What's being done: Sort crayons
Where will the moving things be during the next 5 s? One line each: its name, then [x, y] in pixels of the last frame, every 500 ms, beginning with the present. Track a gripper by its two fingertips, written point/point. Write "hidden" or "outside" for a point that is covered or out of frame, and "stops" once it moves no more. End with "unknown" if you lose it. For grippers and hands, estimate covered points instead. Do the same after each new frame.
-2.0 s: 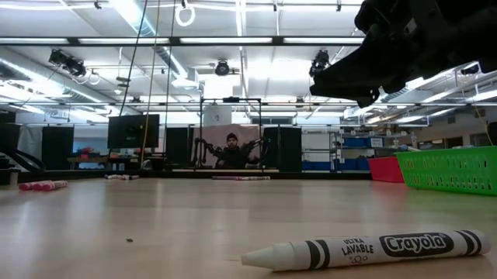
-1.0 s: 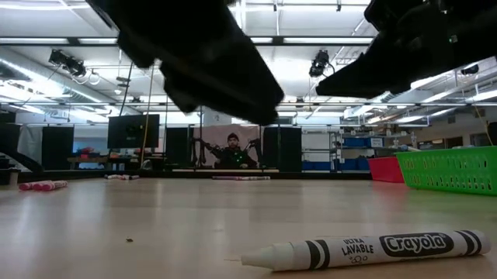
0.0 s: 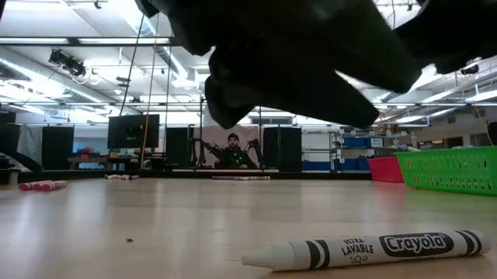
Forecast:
white Crayola marker: [368, 250] [357, 249] [346, 247] [336, 240] [330, 233] hidden hidden hidden hidden hidden hidden
robot's left gripper: [374, 113]/[407, 76] [382, 202]/[438, 194] [333, 231]/[367, 242] [268, 242]/[281, 261] [247, 268]/[247, 272] [124, 178]/[121, 179] outside outside outside outside [304, 55]/outside
robot's right gripper: [358, 55]/[348, 67] [423, 18]/[400, 40] [455, 1]/[423, 28] outside/[428, 28] outside/[435, 26] outside/[436, 29] outside/[444, 29] [468, 2]/[434, 33] outside/[460, 23] outside/[468, 20] outside/[464, 21]

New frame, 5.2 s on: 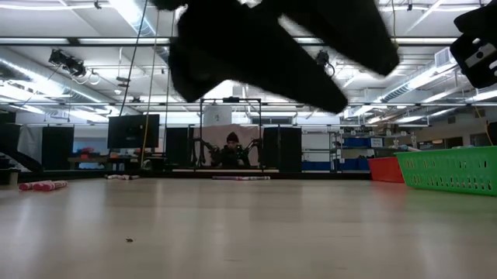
white Crayola marker: hidden hidden hidden hidden hidden [211, 206] [61, 101] hidden hidden hidden hidden
robot's left gripper: [348, 92]/[394, 45] outside [379, 151]/[491, 117] [329, 240]/outside outside [214, 245]/[214, 250] outside outside outside outside [62, 93]/[81, 95]
robot's right gripper: outside/[464, 21] [494, 9]/[454, 41] [480, 50]/[446, 76] [475, 50]/[441, 77] [476, 49]/[442, 77] [482, 48]/[445, 76] [495, 44]/[454, 74] outside/[456, 60] outside/[483, 50] outside/[495, 43] outside/[457, 56]

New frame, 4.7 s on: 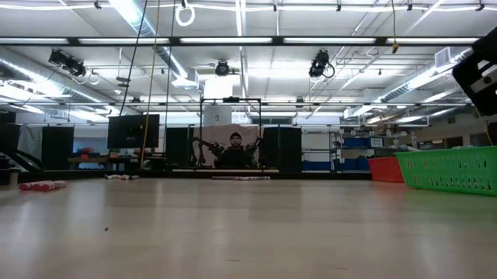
pink marker: [55, 185] [55, 185] [55, 185] [62, 186] [99, 166] [155, 132] [211, 98] [252, 56] [283, 9] [290, 5] [289, 4]
robot's left gripper: outside [73, 140]/[91, 144] [65, 169]/[86, 172] [53, 180]/[75, 182] [57, 190]/[78, 192] [77, 192]/[84, 193] [169, 152]/[173, 149] [266, 16]/[268, 11] [287, 9]/[289, 3] outside outside
robot's right gripper: outside/[481, 47] outside/[463, 66] outside/[461, 78] outside/[462, 85] outside/[462, 85] outside/[462, 85] outside/[462, 85] outside/[351, 26] outside outside outside

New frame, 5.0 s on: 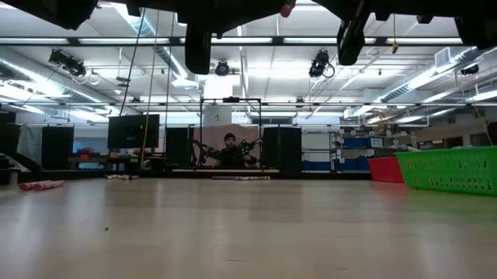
pink marker: [289, 4] [341, 37] [413, 105] hidden hidden hidden hidden hidden hidden hidden hidden
pink marker: [48, 185] [48, 185] [48, 185] [48, 185] [48, 185] [49, 185] [51, 185] [69, 181] [151, 161] [238, 61] [290, 1]
robot's left gripper: outside outside outside outside [161, 114]/[176, 102] [68, 169]/[95, 171] [57, 185]/[86, 186] [68, 190]/[84, 190] [168, 154]/[170, 152] [278, 5]/[280, 1] outside
robot's right gripper: outside [316, 11]/[315, 17] [446, 124]/[448, 124] [442, 160]/[446, 158] [378, 54]/[380, 61] [345, 37]/[342, 45] [342, 39]/[339, 48] [340, 36]/[337, 45] [363, 6]/[349, 20] [310, 8]/[302, 31] outside

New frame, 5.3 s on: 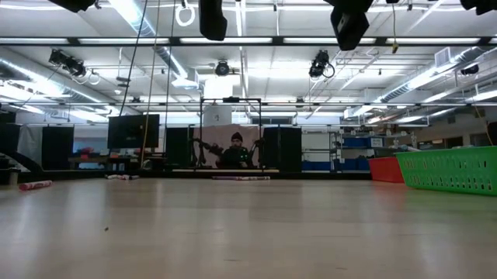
pink marker: hidden hidden [431, 76] [453, 127] hidden hidden hidden hidden hidden hidden hidden
pink marker: [36, 185] [36, 185] [36, 185] [36, 185] [36, 185] [36, 185] [36, 185] [36, 185] [37, 185] [89, 167] [166, 91]
robot's left gripper: outside outside outside outside outside [223, 4]/outside [140, 136]/[158, 132] [48, 157]/[71, 161] [33, 191]/[60, 191] [62, 188]/[64, 188] [199, 78]/[200, 75]
robot's right gripper: outside outside [395, 52]/[394, 57] [447, 134]/[449, 135] [460, 174]/[462, 173] [470, 170]/[472, 166] [368, 61]/[370, 66] [346, 85]/[347, 88] [343, 89]/[344, 92] [340, 85]/[340, 88] [286, 43]/[286, 59]

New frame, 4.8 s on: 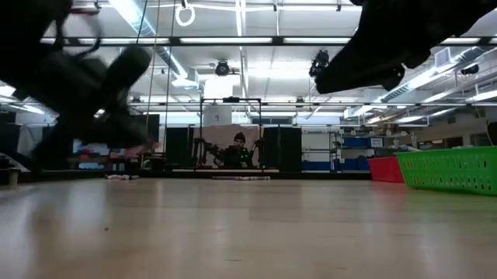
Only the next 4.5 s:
pink marker: [140, 149] [205, 5] hidden [196, 1] [258, 12] [369, 55] hidden hidden hidden hidden
robot's left gripper: [153, 144]/[156, 142] outside outside outside outside outside [202, 15]/outside [204, 27]/outside [265, 79]/[279, 58] [232, 142]/[242, 142]
robot's right gripper: [319, 83]/[320, 89] outside/[247, 27] outside/[189, 14] outside outside [398, 102]/[398, 102] [469, 158]/[470, 156] [465, 152]/[466, 148] [364, 5]/[365, 11] outside

